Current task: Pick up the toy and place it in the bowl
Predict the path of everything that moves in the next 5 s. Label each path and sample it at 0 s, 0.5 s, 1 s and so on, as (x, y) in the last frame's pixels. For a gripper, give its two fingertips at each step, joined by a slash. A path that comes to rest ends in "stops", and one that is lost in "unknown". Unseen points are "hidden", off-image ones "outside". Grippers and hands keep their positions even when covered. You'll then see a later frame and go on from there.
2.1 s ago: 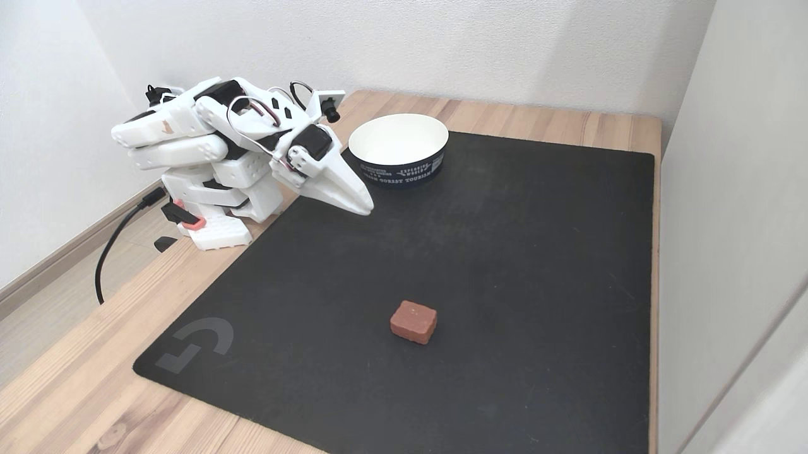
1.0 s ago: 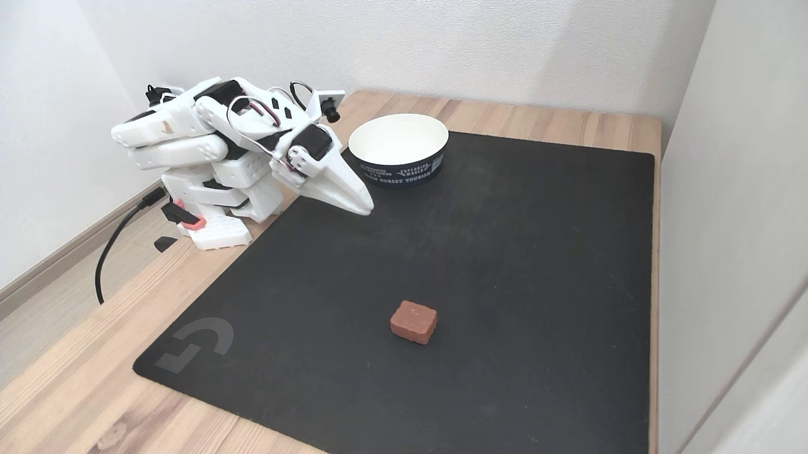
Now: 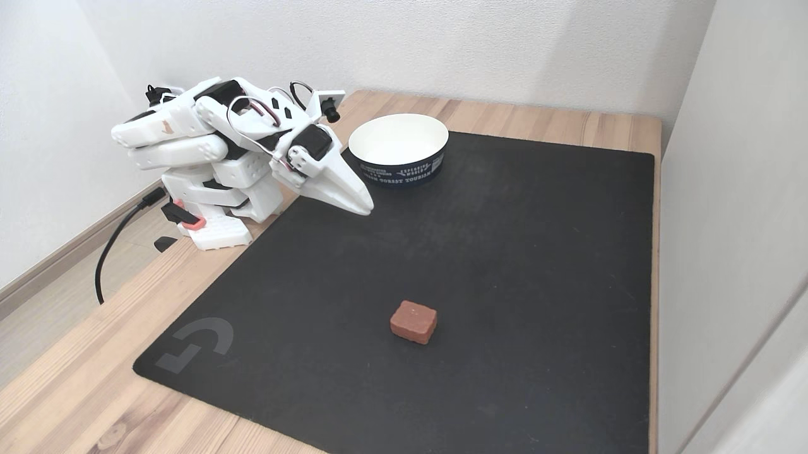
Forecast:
gripper: (370, 215)/(370, 215) (370, 216)/(370, 216) (370, 215)/(370, 215) (367, 200)/(367, 200) (390, 180)/(390, 180) (400, 246)/(400, 246) (418, 293)/(418, 293) (416, 301)/(416, 301) (412, 300)/(412, 300) (410, 301)/(410, 301) (402, 299)/(408, 299)

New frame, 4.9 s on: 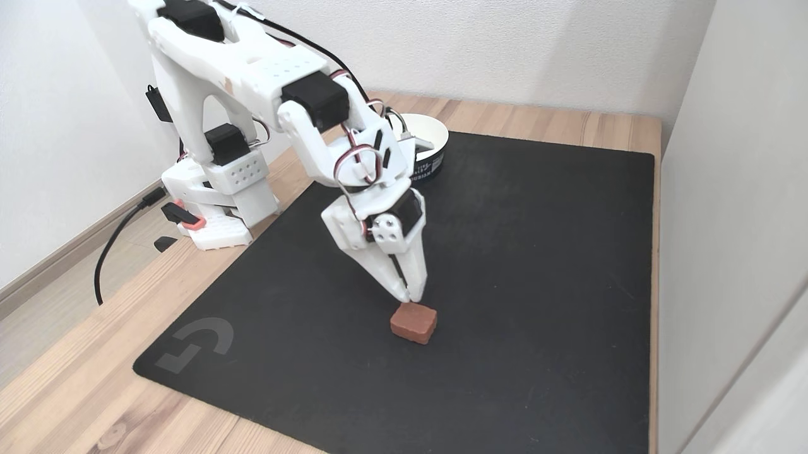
reddish-brown toy block: (414, 322) (414, 322) (414, 322) (414, 322) (410, 322) (404, 322) (407, 310) (433, 237) (449, 151) (426, 151) (403, 150)
gripper: (408, 300)/(408, 300) (383, 283)/(431, 289) (370, 296)/(416, 310) (378, 310)/(424, 326) (379, 320)/(424, 339) (383, 321)/(403, 331) (383, 320)/(395, 327) (438, 232)/(452, 231) (443, 138)/(454, 133) (396, 130)/(404, 126) (388, 146)/(405, 138)

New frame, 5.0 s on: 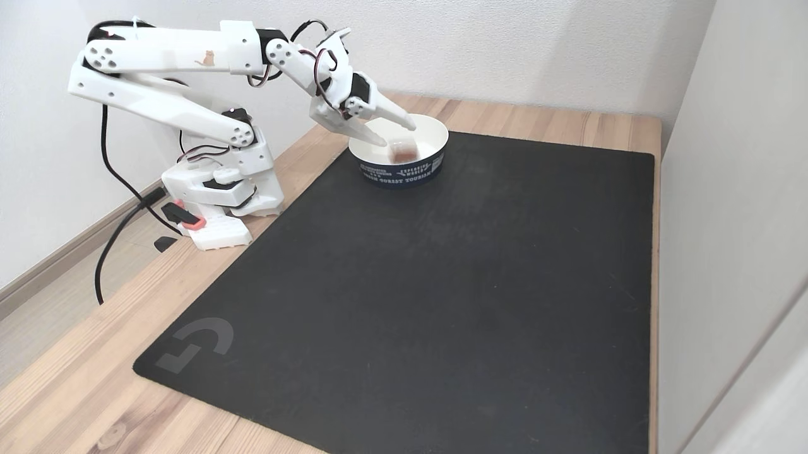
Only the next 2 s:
gripper: (388, 146)/(405, 138) (401, 130)/(402, 129) (396, 167)/(396, 167) (385, 200)/(385, 200) (372, 213)/(372, 213)

